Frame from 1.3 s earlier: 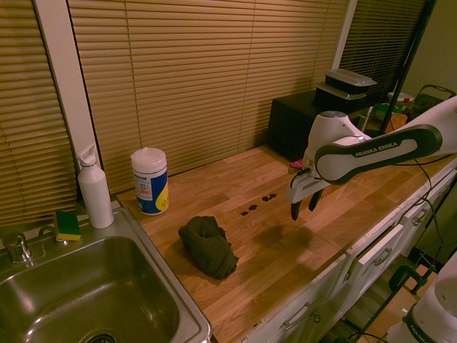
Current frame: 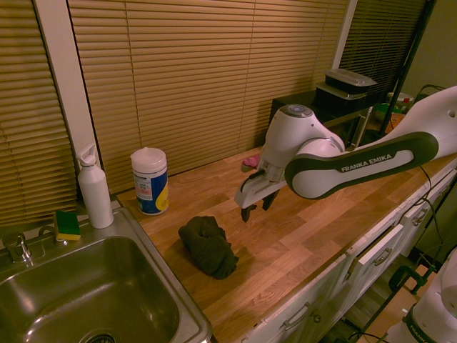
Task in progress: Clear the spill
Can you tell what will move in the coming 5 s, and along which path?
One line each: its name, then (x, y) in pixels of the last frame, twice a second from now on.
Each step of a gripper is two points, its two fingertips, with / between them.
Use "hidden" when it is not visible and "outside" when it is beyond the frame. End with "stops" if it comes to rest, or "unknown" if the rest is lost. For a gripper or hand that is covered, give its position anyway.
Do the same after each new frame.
dark green cloth: (208, 247) (208, 247) (208, 247) (208, 247) (210, 246) (212, 245) (219, 237) (229, 223) (242, 209) (260, 198) (279, 189)
gripper: (265, 207)/(246, 218) (233, 211)/(212, 223) (210, 218)/(188, 231) (207, 225)/(185, 238) (210, 228)/(188, 241) (210, 227)/(195, 236) (216, 217)/(212, 220) (229, 206)/(225, 207) (243, 194)/(239, 195) (266, 184)/(263, 185) (286, 177)/(283, 178)

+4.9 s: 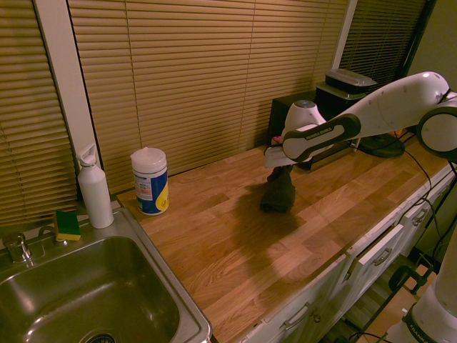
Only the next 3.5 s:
dark green cloth: (278, 189) (281, 189) (267, 202) (250, 222) (233, 238) (219, 242) stops
gripper: (284, 178)/(280, 179) (285, 176)/(282, 177) (265, 189)/(262, 190) (244, 208)/(241, 210) (222, 225)/(219, 227) (207, 228)/(203, 231) (204, 227)/(200, 230) (205, 210)/(190, 219)

